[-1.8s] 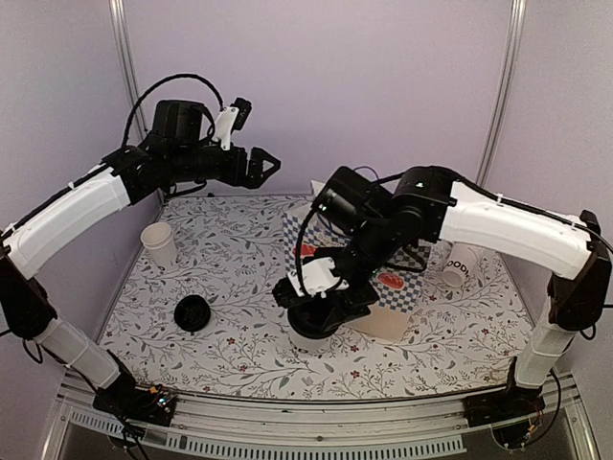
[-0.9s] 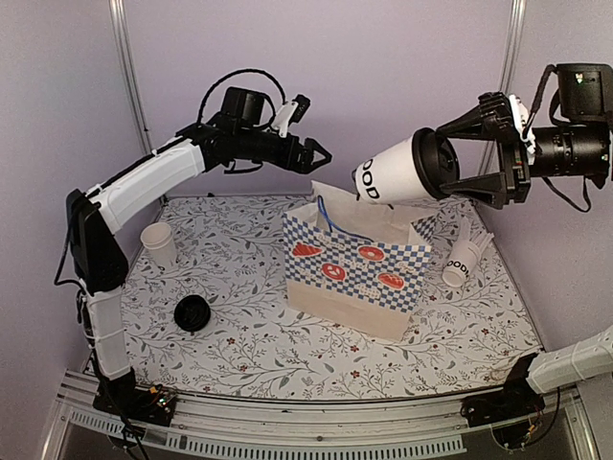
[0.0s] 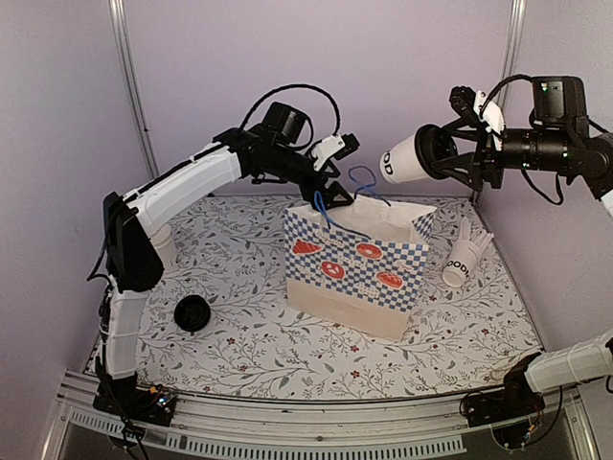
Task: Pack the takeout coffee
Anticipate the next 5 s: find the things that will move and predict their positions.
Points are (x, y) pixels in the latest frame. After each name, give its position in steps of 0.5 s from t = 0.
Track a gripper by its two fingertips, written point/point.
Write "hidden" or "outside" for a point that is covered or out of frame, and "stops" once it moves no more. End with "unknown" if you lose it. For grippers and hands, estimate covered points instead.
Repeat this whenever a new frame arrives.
white coffee cup with black lid: (418, 155) (411, 168) (404, 182) (395, 209) (386, 237) (386, 263) (397, 283) (403, 289) (410, 289) (406, 292) (396, 287)
blue checkered paper bag: (356, 264) (357, 265) (355, 268) (355, 268) (360, 266) (365, 268) (368, 275) (369, 283) (371, 296) stops
brown cardboard cup carrier: hidden hidden hidden hidden hidden (357, 279) (358, 287) (360, 292) (364, 300) (364, 303) (363, 297)
robot's left gripper: (338, 176)/(351, 203) (348, 193)/(354, 217) (345, 204)/(348, 215) (341, 212)/(342, 212) (351, 210)/(351, 210) (347, 210)/(358, 226) (320, 168)/(340, 192) (320, 221)/(339, 233) (329, 243)/(345, 253) (333, 242)/(346, 251) (336, 248)/(347, 256)
robot's right gripper: (435, 164)/(444, 131) (429, 174)/(436, 142) (427, 187)/(430, 154) (419, 213)/(417, 179) (393, 244)/(389, 209) (394, 274)/(386, 237) (408, 292)/(397, 255) (416, 299)/(405, 261) (419, 311)/(404, 275) (419, 314)/(403, 279) (406, 305)/(393, 271)

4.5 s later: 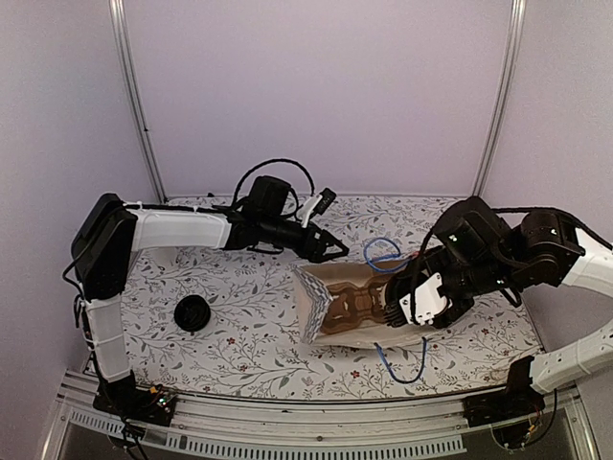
white coffee cup with black lid: (406, 292) (396, 287) (395, 287) (388, 287) (385, 288) (380, 288) (377, 286) (375, 281) (374, 282) (375, 288) (376, 291)
blue checkered paper bag: (370, 303) (369, 300) (373, 307) (371, 303) (369, 301) (365, 298) (362, 289) (355, 272) (347, 272) (347, 280) (351, 283)
brown cardboard cup carrier: (364, 303) (363, 297) (364, 298) (361, 297) (359, 298) (357, 298) (356, 296) (352, 293) hidden hidden hidden
robot's left gripper: (333, 243)/(346, 251) (336, 248)/(348, 257) (339, 252)/(349, 260) (339, 253)/(349, 262) (339, 256)/(349, 264) (338, 256)/(348, 264) (330, 255)/(340, 261) (310, 243)/(321, 247) (300, 240)/(312, 242) (300, 239)/(311, 242) (298, 234)/(309, 238)
robot's right gripper: (417, 312)/(401, 277) (405, 305)/(392, 271) (407, 307)/(394, 274) (400, 309)/(388, 276) (398, 306)/(387, 274) (394, 303)/(383, 271) (388, 295)/(378, 264) (380, 285)/(371, 256) (376, 284)/(368, 256) (380, 295)/(370, 270) (377, 299)/(369, 274)

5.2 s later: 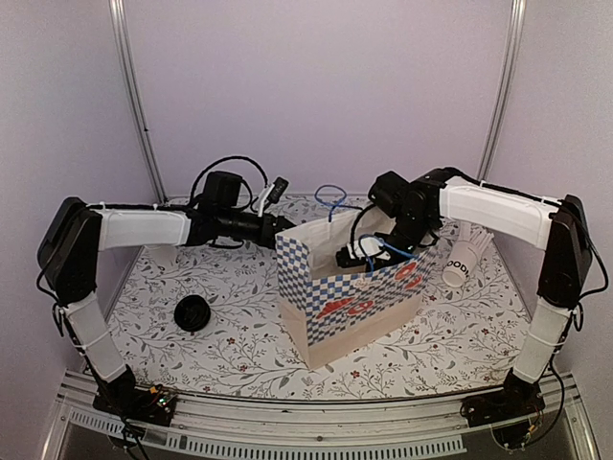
white coffee cup with black lid: (376, 290) (376, 290) (376, 292) (375, 292) (375, 292) (374, 292) (374, 286) (366, 265) (362, 258) (357, 259) (349, 260)
blue checkered paper bag: (351, 283) (352, 282) (351, 281) (352, 280) (352, 279) (351, 278) (351, 275) (343, 258) (339, 254) (334, 252) (327, 249)
robot's left gripper: (294, 233)/(306, 237) (287, 224)/(299, 229) (283, 223)/(295, 229) (283, 222)/(294, 228) (282, 223)/(294, 228) (282, 223)/(294, 228) (282, 223)/(293, 228) (277, 215)/(290, 220) (266, 201)/(281, 208) (260, 195)/(277, 202) (256, 191)/(274, 198)
robot's right gripper: (377, 299)/(370, 274) (376, 299)/(371, 275) (374, 301)/(371, 276) (372, 302)/(371, 276) (373, 300)/(373, 275) (369, 295)/(368, 272) (364, 291)/(363, 261) (364, 275)/(362, 243) (360, 270)/(359, 238) (353, 235)/(355, 200) (346, 198)/(352, 164)

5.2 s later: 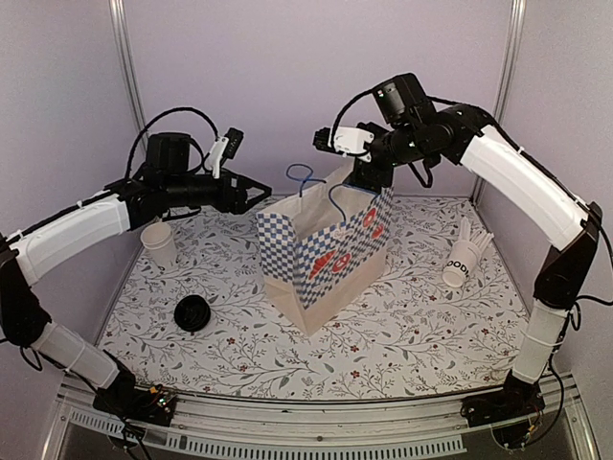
robot's left gripper: (251, 184)/(269, 192) (239, 148)/(258, 158) (276, 176)/(292, 196) (293, 194)/(310, 218) (308, 208)/(325, 234) (311, 224)/(328, 251) (309, 224)/(326, 251) (310, 233)/(327, 261) (328, 229)/(350, 260) (354, 233)/(380, 267) (355, 238)/(380, 273)
robot's right gripper: (346, 183)/(353, 149) (413, 149)/(426, 123) (455, 217)/(466, 205) (469, 226)/(478, 217) (450, 243)/(459, 233) (456, 233)/(466, 226) (462, 239)/(472, 232) (460, 246)/(472, 240) (462, 240)/(479, 235) (465, 245)/(486, 245) (459, 255)/(482, 258)

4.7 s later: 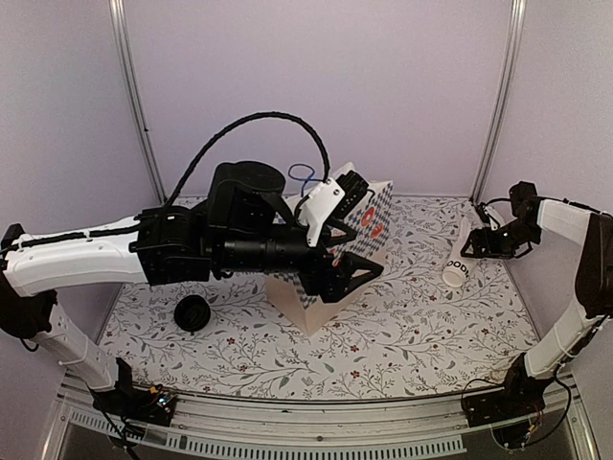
paper cup of wrapped straws: (464, 256) (463, 255) (462, 254) (461, 252) (459, 249) (458, 246) (460, 236) (469, 205) (474, 173) (464, 176) (463, 190)
robot's left gripper: (356, 236)/(381, 270) (354, 238)/(379, 273) (352, 241)/(378, 276) (350, 245)/(375, 280) (347, 249)/(372, 284) (346, 252)/(371, 287) (348, 248)/(373, 283) (373, 227)/(402, 257) (426, 197)/(458, 207) (433, 196)/(460, 193) (438, 206)/(457, 203)
robot's right gripper: (463, 253)/(485, 254) (457, 254)/(480, 259) (454, 252)/(478, 260) (451, 249)/(474, 258) (450, 247)/(469, 256) (450, 249)/(467, 256) (452, 245)/(469, 246) (463, 219)/(481, 211) (471, 190)/(488, 173) (462, 211)/(468, 185) (464, 230)/(468, 200)

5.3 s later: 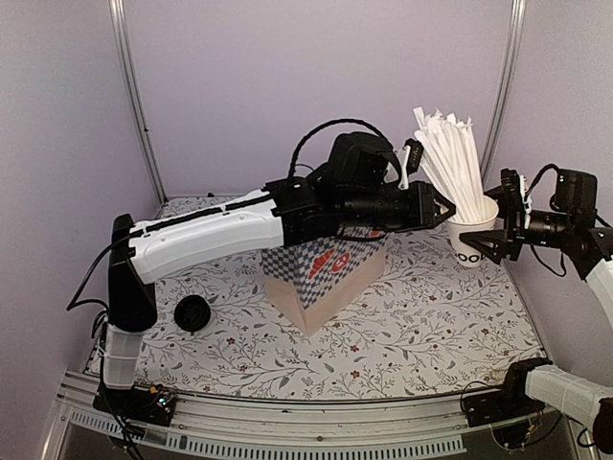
paper cup of wrapped straws: (463, 193) (459, 194) (457, 196) (443, 218) (425, 253) (374, 311) (279, 312) (215, 246) (209, 228) (216, 231) (219, 233)
robot's left gripper: (441, 211)/(452, 208) (443, 212)/(445, 211) (443, 211)/(445, 211) (428, 232)/(429, 232) (412, 262)/(413, 262) (355, 315)/(355, 315) (250, 311)/(251, 311) (193, 257)/(193, 257) (194, 238)/(194, 237) (200, 242)/(201, 241) (202, 244)/(207, 242)
robot's right gripper: (462, 236)/(466, 202) (461, 237)/(467, 199) (461, 250)/(465, 201) (471, 246)/(471, 195) (472, 242)/(470, 195) (458, 237)/(457, 198) (446, 243)/(449, 212) (441, 255)/(450, 226) stops

